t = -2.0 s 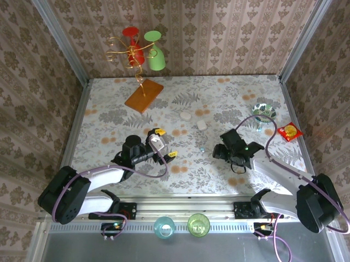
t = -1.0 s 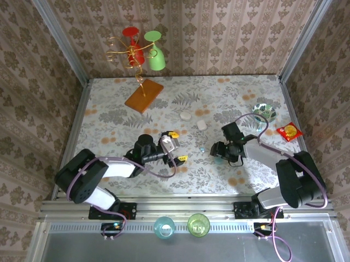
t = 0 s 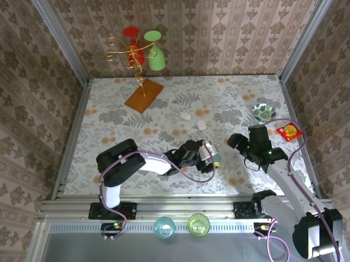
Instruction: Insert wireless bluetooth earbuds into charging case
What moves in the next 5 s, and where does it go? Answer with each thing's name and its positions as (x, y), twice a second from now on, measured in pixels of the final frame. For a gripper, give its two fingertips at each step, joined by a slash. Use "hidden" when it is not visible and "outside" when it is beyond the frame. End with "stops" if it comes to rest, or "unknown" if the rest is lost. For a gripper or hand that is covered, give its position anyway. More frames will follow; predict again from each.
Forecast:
light blue charging case: (216, 157) hidden hidden (201, 138) (198, 139) (197, 137) (196, 127) (196, 122) (196, 120) stops
robot's left gripper: (211, 147)/(219, 162) (215, 154)/(219, 163) (211, 156)/(214, 162) (200, 135)/(202, 142) (199, 137)/(201, 144) (197, 135)/(200, 145) (192, 125)/(197, 136) (193, 119)/(198, 130) (195, 118)/(198, 126) stops
robot's right gripper: (232, 140)/(244, 148) (237, 141)/(250, 150) (237, 139)/(249, 148) (218, 132)/(224, 139) (201, 137)/(204, 141) (199, 135)/(200, 137) (201, 123)/(200, 126) (201, 116)/(200, 119) stops

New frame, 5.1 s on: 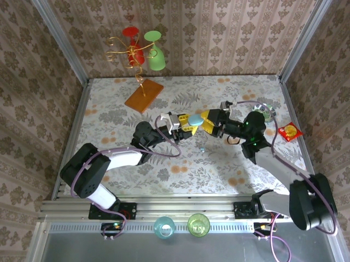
light blue charging case: (196, 120) (190, 127) (186, 132) (186, 133) (186, 132) (186, 132) (186, 133) (186, 132) (186, 131) (187, 131) (187, 128)
robot's left gripper: (195, 119)/(197, 125) (185, 129)/(187, 135) (186, 132)/(187, 138) (186, 132)/(187, 138) (187, 134)/(187, 140) (187, 134)/(187, 140) (187, 134)/(187, 140) (187, 134)/(187, 140) (187, 134)/(188, 140) (187, 127)/(189, 140) (186, 123)/(189, 139)
robot's right gripper: (202, 115)/(201, 121) (193, 127)/(201, 118) (186, 138)/(194, 123) (187, 135)/(196, 120) (189, 127)/(200, 114) (189, 124)/(200, 114) (189, 128)/(197, 118) (190, 127)/(192, 123) (191, 125)/(192, 124) (192, 123)/(193, 122) (193, 120)/(193, 119)

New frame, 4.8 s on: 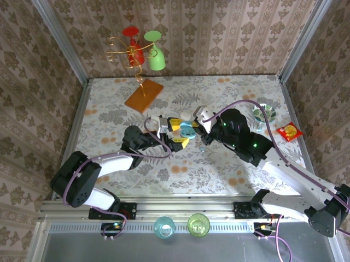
robot's right gripper: (193, 122)/(193, 121) (192, 117)/(192, 117) (192, 116)/(192, 116) (192, 116)/(192, 116) (192, 116)/(192, 116) (188, 122)/(197, 112) (211, 115)/(225, 107) (257, 119)/(265, 125) (263, 129)/(266, 132) (260, 125)/(263, 129) (260, 126)/(262, 128)

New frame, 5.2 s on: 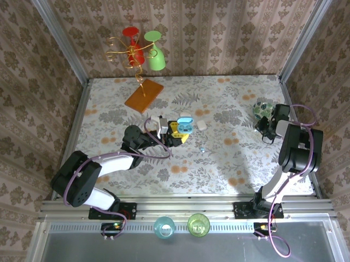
light blue charging case: (185, 125) (180, 124) (178, 124) stops
robot's left gripper: (187, 127)/(188, 134) (182, 126)/(184, 132) (180, 126)/(182, 133) stops
robot's right gripper: (258, 127)/(260, 128) (234, 130)/(236, 131) (219, 139)/(223, 140) (218, 140)/(223, 141) (216, 140)/(220, 142) (215, 139)/(219, 140) (216, 138)/(218, 140) (217, 139)/(219, 139) (223, 134)/(224, 135) stops

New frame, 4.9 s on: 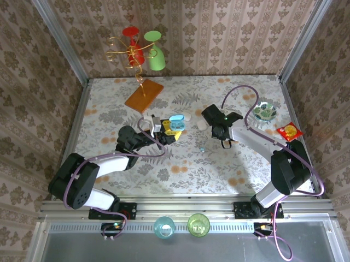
robot's right gripper: (225, 132)/(226, 132) (218, 128)/(219, 128) (195, 122)/(196, 121) (184, 122)/(185, 122) (182, 122)/(183, 122) (181, 122)/(182, 121) (179, 123)/(187, 117) (208, 119)/(218, 118) (196, 140)/(205, 139) (196, 145)/(203, 144) (197, 147)/(202, 147)

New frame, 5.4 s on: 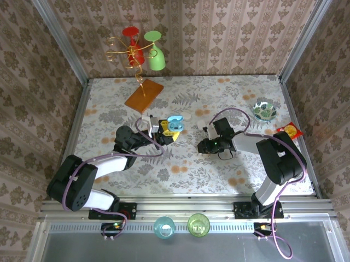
robot's left gripper: (177, 125)/(179, 131) (177, 125)/(179, 131) (175, 121)/(178, 126) (174, 121)/(177, 127) (173, 121)/(177, 127) (173, 120)/(176, 126) (173, 121)/(176, 126) (172, 122)/(175, 128) (170, 119)/(173, 125) stops
robot's right gripper: (198, 149)/(201, 149) (200, 146)/(202, 146) (195, 123)/(197, 123) (173, 118)/(175, 117) (168, 119)/(169, 118) (167, 120)/(170, 118) (170, 113)/(177, 110) (168, 112)/(177, 108) (182, 114)/(194, 115) (172, 117)/(174, 124) (171, 118)/(171, 121)

